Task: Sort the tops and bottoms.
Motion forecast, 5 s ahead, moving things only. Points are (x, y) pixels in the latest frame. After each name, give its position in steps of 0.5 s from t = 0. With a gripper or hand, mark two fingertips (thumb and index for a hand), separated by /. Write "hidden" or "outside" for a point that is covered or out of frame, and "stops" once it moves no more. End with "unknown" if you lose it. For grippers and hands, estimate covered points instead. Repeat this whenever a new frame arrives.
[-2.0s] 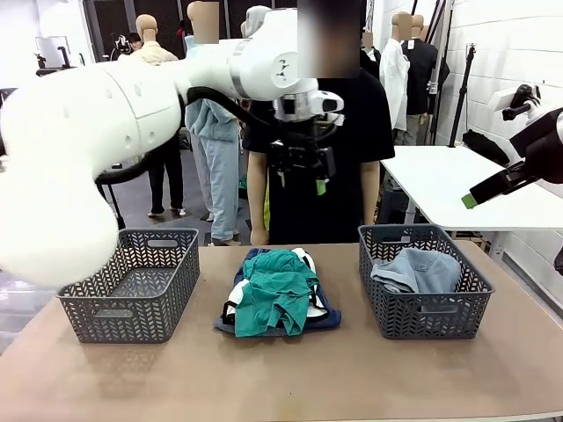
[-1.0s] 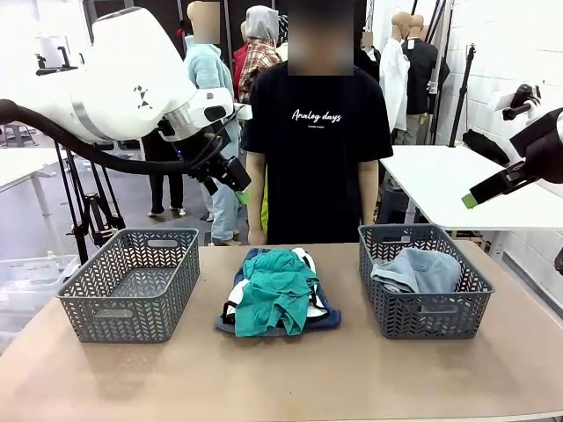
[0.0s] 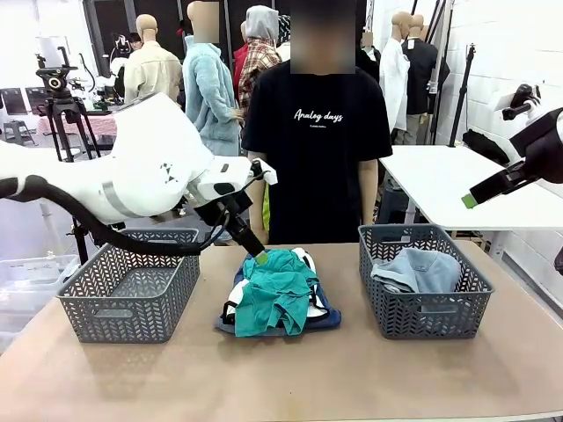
robot's left gripper: (265, 259)/(247, 240) (243, 223)/(224, 204) (242, 232)/(223, 213) stops
robot's right gripper: (505, 188)/(468, 202) (505, 188)/(468, 202) (505, 188)/(468, 202) (502, 188)/(465, 202) (402, 161)/(379, 172) (346, 170)/(325, 178) (347, 171)/(325, 179) (320, 226)/(301, 236) (298, 239)/(280, 250) (293, 246)/(275, 257) (285, 255)/(267, 270)

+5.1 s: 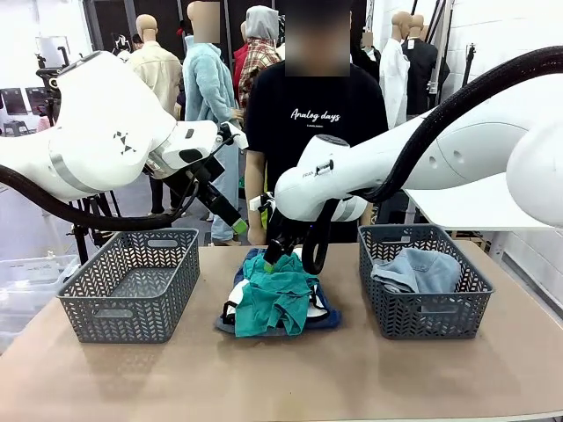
teal green shirt: (276, 293) (276, 294) (276, 294) (276, 293) (277, 289) (288, 256) (294, 246) (327, 186) (301, 183) (287, 185) (290, 187)
hand on the left: (263, 250)/(258, 260) (257, 250)/(252, 261) (253, 250)/(247, 261) (248, 251)/(243, 261) (243, 252)/(238, 263) (241, 253)/(235, 264) stops
hand on the right: outside (353, 249)/(358, 259) (348, 249)/(354, 259) (344, 249)/(349, 260) (337, 250)/(342, 260) (335, 251)/(340, 261) (333, 251)/(339, 261) (333, 251)/(339, 261) (334, 251)/(340, 261) (338, 250)/(344, 261) (345, 250)/(351, 260)
robot's right gripper: (286, 256)/(267, 270) (288, 266)/(269, 279) (285, 270)/(271, 280) (281, 275)/(277, 278) (288, 243)/(288, 243) (311, 166)/(310, 167) (312, 175)/(312, 176) (324, 81)/(324, 81) (296, 81)/(296, 81) stops

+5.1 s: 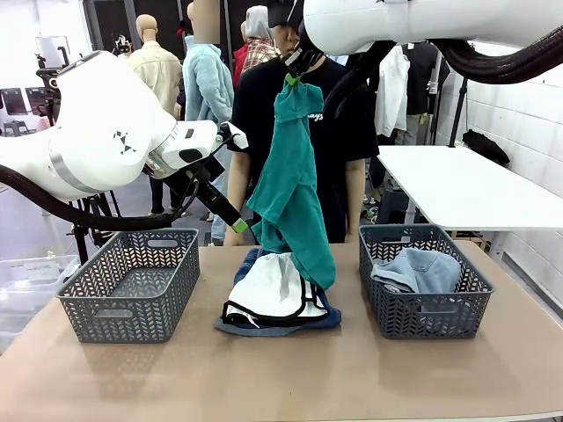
teal green shirt: (291, 187) (291, 187) (291, 187) (291, 187) (291, 187) (291, 187) (291, 187) (291, 187) (280, 170) (204, 128) (142, 122)
hand on the left: (239, 251)/(232, 261) (179, 208)/(170, 212) (150, 181)/(146, 189) (152, 186)/(149, 202) (150, 187)/(144, 204) (150, 188)/(145, 205) (148, 187)/(143, 203) stops
robot's left gripper: (242, 229)/(223, 210) (242, 229)/(223, 210) (242, 229)/(223, 210) (242, 229)/(223, 210) (242, 229)/(223, 210) (225, 218)/(206, 198) (115, 251)/(96, 225) (42, 239)/(21, 208) stops
robot's right gripper: (292, 81)/(291, 81) (292, 81)/(291, 81) (292, 81)/(291, 81) (292, 81)/(291, 81) (292, 81)/(291, 81) (292, 80)/(292, 81) (292, 80)/(292, 81) (292, 80)/(292, 81) (287, 78)/(287, 78) outside outside

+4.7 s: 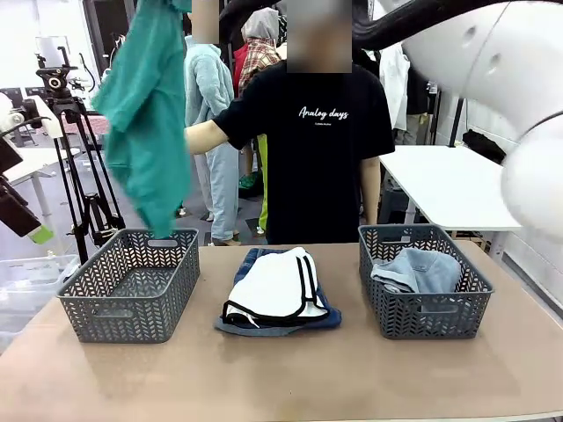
teal green shirt: (146, 111) (140, 129) (160, 123) (145, 172) (125, 225) (130, 235) (138, 252) (143, 276) (142, 279) stops
hand on the left: (142, 186)/(138, 201) (148, 185)/(143, 199) (246, 232)/(242, 243) (257, 246)/(252, 256) (246, 251)/(241, 261) (242, 251)/(237, 262) stops
hand on the right: outside outside outside outside (346, 249)/(351, 259) (341, 249)/(346, 260) (337, 250)/(342, 261) stops
robot's right gripper: outside outside outside (122, 25)/(122, 26) (107, 121)/(106, 121) (106, 121)/(106, 121) (136, 185)/(135, 185) (142, 232)/(141, 232) (140, 220)/(132, 223) (144, 200)/(124, 208) (146, 205)/(122, 215)

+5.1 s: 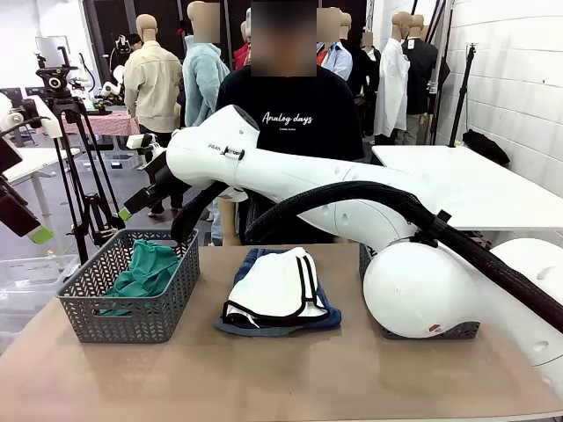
robot's left gripper: (44, 238)/(23, 208) (44, 238)/(23, 208) (44, 238)/(23, 208) (44, 238)/(23, 208) (44, 238)/(23, 208) (44, 238)/(23, 208) (44, 238)/(23, 207) (44, 238)/(23, 208) (44, 238)/(23, 207) (70, 250)/(53, 219) (181, 274)/(166, 243)
robot's right gripper: (146, 205)/(122, 215) (146, 205)/(122, 215) (146, 205)/(122, 215) (146, 205)/(122, 215) (181, 150)/(157, 160) (276, 173)/(250, 180) (330, 211)/(300, 221) (347, 206)/(318, 218) (447, 208)/(407, 216) (450, 225)/(410, 230) (452, 222)/(411, 227)

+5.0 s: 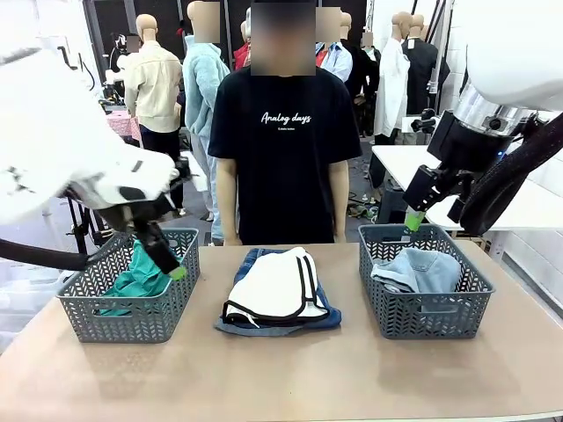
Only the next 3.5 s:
robot's left gripper: (181, 274)/(166, 243) (191, 274)/(174, 244) (241, 269)/(225, 235) (242, 271)/(224, 240) (241, 269)/(223, 237) (238, 271)/(212, 243) (238, 292)/(208, 268) (250, 277)/(215, 263)

